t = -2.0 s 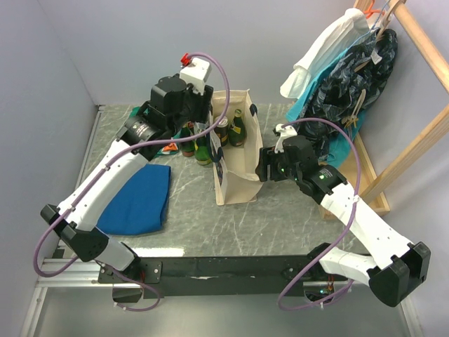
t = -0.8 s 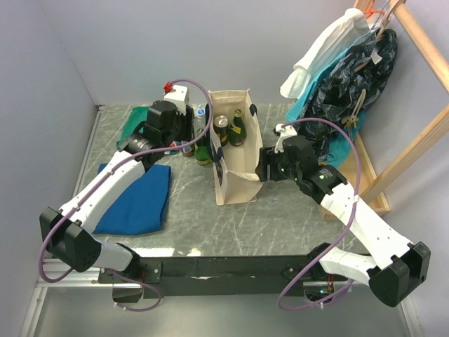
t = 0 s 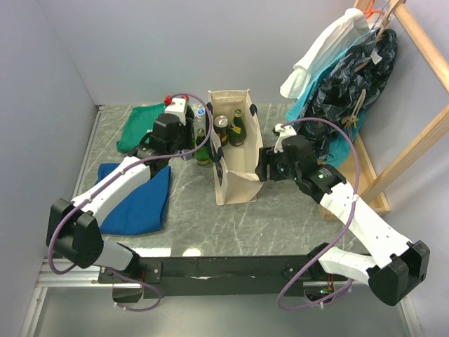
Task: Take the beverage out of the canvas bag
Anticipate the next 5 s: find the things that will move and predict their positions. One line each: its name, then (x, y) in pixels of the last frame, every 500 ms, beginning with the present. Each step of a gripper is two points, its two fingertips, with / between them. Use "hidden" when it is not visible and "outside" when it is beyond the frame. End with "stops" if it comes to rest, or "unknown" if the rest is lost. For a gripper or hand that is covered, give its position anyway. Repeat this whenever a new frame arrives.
robot's left gripper: (176, 134)/(190, 135) (178, 138)/(192, 139) (180, 140)/(193, 141) (181, 142)/(194, 143) (181, 143)/(194, 144) (181, 143)/(194, 144) (181, 142)/(194, 143) (181, 143)/(194, 143) (179, 142)/(193, 143) (176, 140)/(195, 141) (173, 131)/(194, 131)

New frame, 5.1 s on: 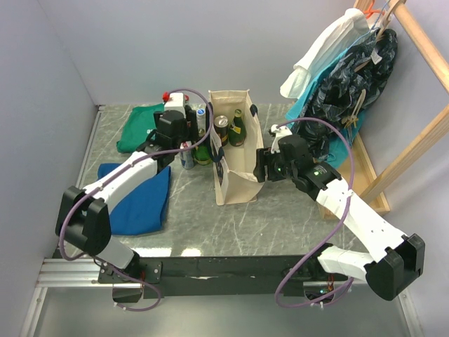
robot's left gripper: (172, 127)/(194, 127) (183, 112)/(206, 114) (216, 105)/(237, 111) (226, 114)/(245, 121) (228, 113)/(247, 119) (230, 109)/(248, 115) (230, 112)/(248, 117) (232, 110)/(247, 115) (232, 111)/(247, 115) (233, 111)/(245, 115) (233, 115)/(245, 118)

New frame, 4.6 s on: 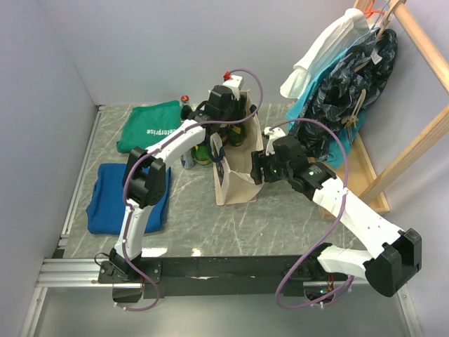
green glass bottle: (237, 129) (237, 129) (237, 129) (237, 129) (237, 131) (237, 133) (238, 138) (240, 138) (240, 134) (241, 131) (241, 130)
robot's left gripper: (232, 111)/(245, 115) (233, 115)/(245, 118) (234, 113)/(245, 116) (236, 113)/(243, 115) (237, 114)/(243, 116) (239, 118)/(245, 121) (241, 122)/(247, 125) (243, 120)/(249, 123) (242, 111)/(248, 114) (244, 114)/(250, 117) (243, 108)/(249, 111)

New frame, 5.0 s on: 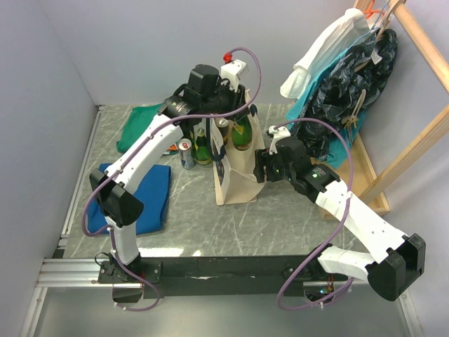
green glass bottle: (241, 130) (237, 128) (231, 127) (224, 126) (216, 127) (203, 130) (192, 139) (193, 147) (195, 153) (200, 156) (203, 159)
robot's left gripper: (244, 108)/(250, 111) (241, 105)/(247, 109) (234, 102)/(240, 106) (224, 100)/(231, 105) (216, 101)/(223, 105) (202, 101)/(210, 105) (195, 115)/(203, 118) (190, 128)/(198, 131) (193, 134)/(201, 137) (197, 138)/(205, 140) (200, 142)/(207, 143)

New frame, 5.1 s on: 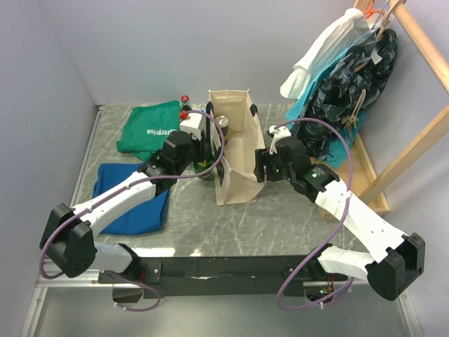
robot's left gripper: (200, 143)/(207, 144) (200, 145)/(207, 147) (202, 146)/(209, 147) (202, 146)/(209, 147) (201, 146)/(208, 147) (201, 146)/(208, 147) (202, 145)/(209, 146) (201, 144)/(208, 146) (195, 138)/(209, 140) (191, 136)/(210, 139) (191, 121)/(214, 124)

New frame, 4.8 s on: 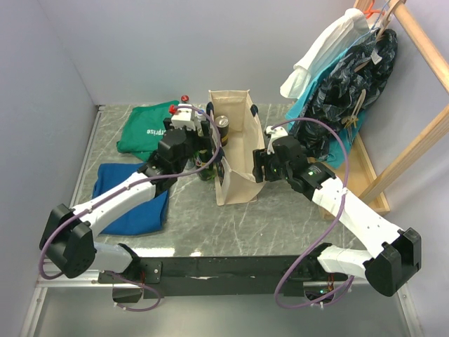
robot's left gripper: (188, 127)/(211, 129) (206, 107)/(229, 112) (217, 112)/(239, 119) (223, 109)/(245, 117) (225, 113)/(247, 122) (226, 114)/(247, 122) (224, 114)/(245, 121) (223, 115)/(244, 122) (223, 116)/(244, 122) (218, 114)/(240, 119) (216, 112)/(238, 116)
robot's right gripper: (254, 172)/(271, 167) (251, 173)/(268, 167) (250, 173)/(267, 167) (250, 173)/(267, 167) (250, 173)/(267, 167) (253, 172)/(270, 166) (259, 168)/(278, 163) (265, 165)/(285, 161) (261, 151)/(283, 148) (260, 144)/(282, 140) (261, 146)/(284, 141)

